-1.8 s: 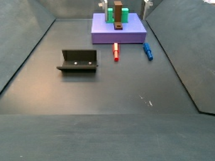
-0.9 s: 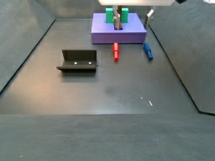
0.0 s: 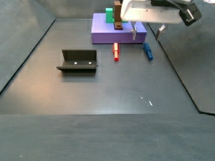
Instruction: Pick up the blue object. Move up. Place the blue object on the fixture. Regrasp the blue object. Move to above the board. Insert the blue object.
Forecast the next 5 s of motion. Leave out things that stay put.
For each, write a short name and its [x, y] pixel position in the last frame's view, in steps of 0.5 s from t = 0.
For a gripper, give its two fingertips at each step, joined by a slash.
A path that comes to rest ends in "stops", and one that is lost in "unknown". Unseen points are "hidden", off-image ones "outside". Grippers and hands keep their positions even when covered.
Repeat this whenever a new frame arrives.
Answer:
blue peg: [148, 51] [148, 51] [148, 51] [148, 51] [148, 51] [148, 51] [149, 51] [149, 51] [150, 52] [154, 42] [147, 34]
gripper: [134, 38]/[155, 40] [135, 44]/[155, 45] [135, 47]/[155, 48] [135, 48]/[155, 49] [136, 49]/[155, 49] [136, 49]/[156, 50] [142, 49]/[150, 49] [142, 49]/[151, 49] [143, 49]/[152, 49] [145, 41]/[154, 42] [144, 38]/[154, 38]

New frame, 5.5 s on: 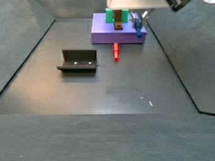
blue peg: [138, 28] [122, 29] [108, 32] [96, 38] [91, 42] [86, 46] [81, 50] [81, 52] stops
gripper: [131, 27]/[141, 27] [115, 26]/[125, 28] [102, 28]/[112, 31] [90, 32]/[102, 35] [82, 34]/[93, 36] [74, 37]/[86, 39] [75, 44]/[86, 46] [76, 48]/[87, 50] [68, 46]/[92, 51] [70, 33]/[95, 38] [51, 17]/[78, 25]

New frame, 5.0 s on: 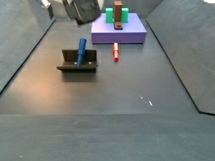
gripper: [51, 17]/[78, 25] [49, 17]/[75, 25] [51, 19]/[77, 24] [58, 23]/[85, 26] [63, 30]/[89, 32] [65, 34]/[90, 38] [67, 40]/[92, 44] [70, 45]/[94, 48] [77, 46]/[88, 47] [77, 46]/[88, 47] [76, 44]/[87, 46]

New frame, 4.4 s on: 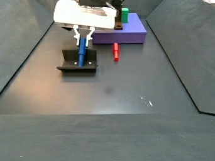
blue peg: [82, 52] [80, 51] [79, 50] hidden hidden hidden hidden hidden hidden hidden [115, 1]
gripper: [77, 46]/[87, 47] [76, 45]/[87, 46] [73, 43]/[84, 44] outside/[77, 1] outside outside outside outside outside outside outside

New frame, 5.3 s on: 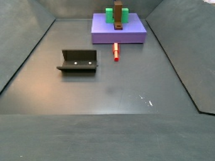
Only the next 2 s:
gripper: outside outside outside outside [111, 1]/outside

